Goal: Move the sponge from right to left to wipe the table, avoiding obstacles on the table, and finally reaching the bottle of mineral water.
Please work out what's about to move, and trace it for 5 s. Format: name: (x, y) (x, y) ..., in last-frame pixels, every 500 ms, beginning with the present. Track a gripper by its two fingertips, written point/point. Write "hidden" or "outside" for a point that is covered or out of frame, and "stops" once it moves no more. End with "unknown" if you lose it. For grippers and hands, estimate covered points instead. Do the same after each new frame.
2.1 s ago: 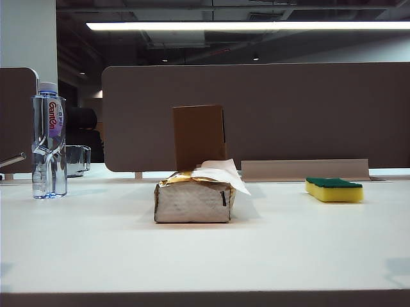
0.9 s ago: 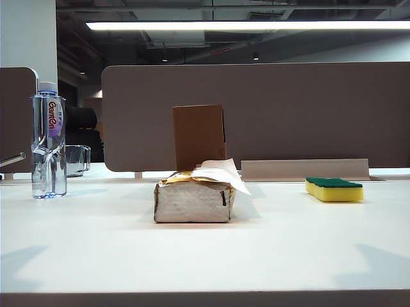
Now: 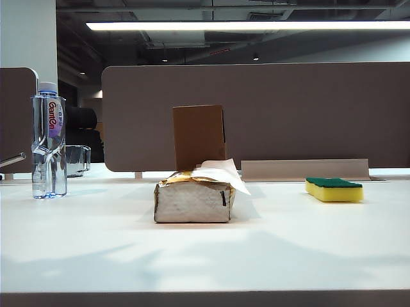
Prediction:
yellow and green sponge: (334, 190) (334, 190) (334, 190) (334, 190) (334, 190) (334, 190) (334, 190) (334, 190) (339, 187) (344, 188) (359, 193)
left gripper: outside outside outside (45, 15)/(76, 0) (46, 17)/(77, 0) (43, 23)/(74, 0) stops
right gripper: outside outside (364, 47)/(406, 71) (351, 111)/(393, 134) (337, 150)/(375, 173) (328, 171)/(364, 192) (324, 179)/(360, 194) (328, 183)/(357, 193) (345, 186)/(351, 189) (349, 187)/(355, 190) (364, 191)/(371, 194)

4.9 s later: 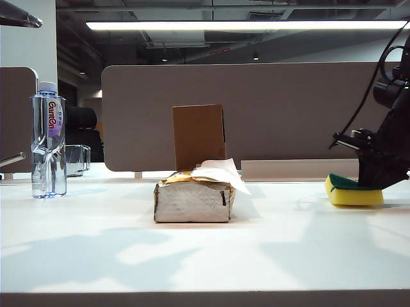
yellow and green sponge: (354, 191) (373, 198) (393, 208) (405, 223) (408, 231) (406, 235) (323, 235) (189, 234) (178, 235) (168, 239) (166, 240)
left gripper: (42, 24)/(73, 0) (42, 24)/(73, 0) (44, 20)/(75, 0) (45, 17)/(76, 0) (45, 16)/(76, 0) (46, 16)/(76, 0) (47, 15)/(77, 0) (47, 13)/(78, 0) (48, 10)/(79, 0) stops
right gripper: (359, 189)/(365, 192) (378, 197)/(385, 200) (400, 205)/(407, 208) (409, 218)/(409, 223) (409, 226)/(409, 231) (409, 229)/(409, 234) (335, 230)/(341, 236) (201, 229)/(212, 237) (192, 229)/(205, 238) (184, 219)/(218, 244) (213, 178)/(250, 200)

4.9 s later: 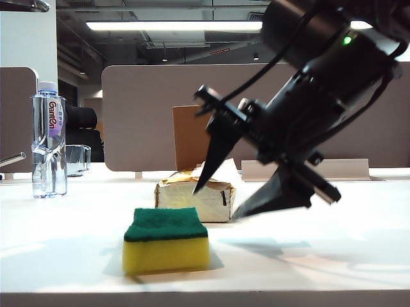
left gripper: (49, 8)/(80, 0) (49, 10)/(80, 0) (49, 9)/(79, 0) (49, 9)/(79, 0) (39, 21)/(70, 0) (30, 51)/(60, 3) (65, 119)/(101, 63) (100, 176)/(140, 129) (125, 214)/(168, 173) (129, 232)/(175, 192) (137, 246)/(179, 213)
right gripper: (193, 194)/(231, 219) (267, 133)/(300, 150) outside outside outside outside outside outside outside outside outside

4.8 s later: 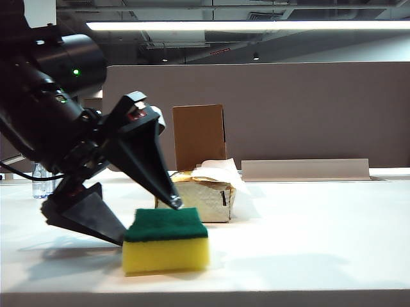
yellow and green sponge: (166, 240) (172, 242) (177, 243) (148, 239) (99, 232) (69, 233) hidden hidden (2, 215) (14, 205) (20, 199)
left gripper: (131, 246)/(180, 207) (148, 245)/(177, 224) (163, 244)/(174, 238) (131, 240)/(143, 234) (80, 233)/(92, 226) (47, 235)/(60, 228) outside outside outside (3, 200)/(12, 195) (6, 198)/(14, 194)

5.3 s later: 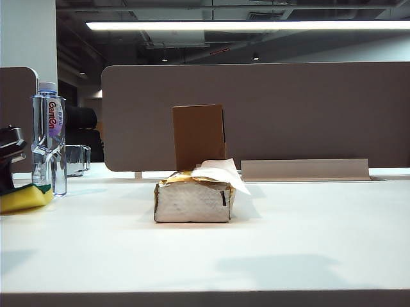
yellow and green sponge: (20, 198) (25, 199) (33, 200) stops
left gripper: (7, 197)/(15, 193) (0, 200)/(19, 192) (0, 202)/(28, 185) (0, 139)/(27, 120) (0, 52)/(17, 29) outside outside outside outside outside outside

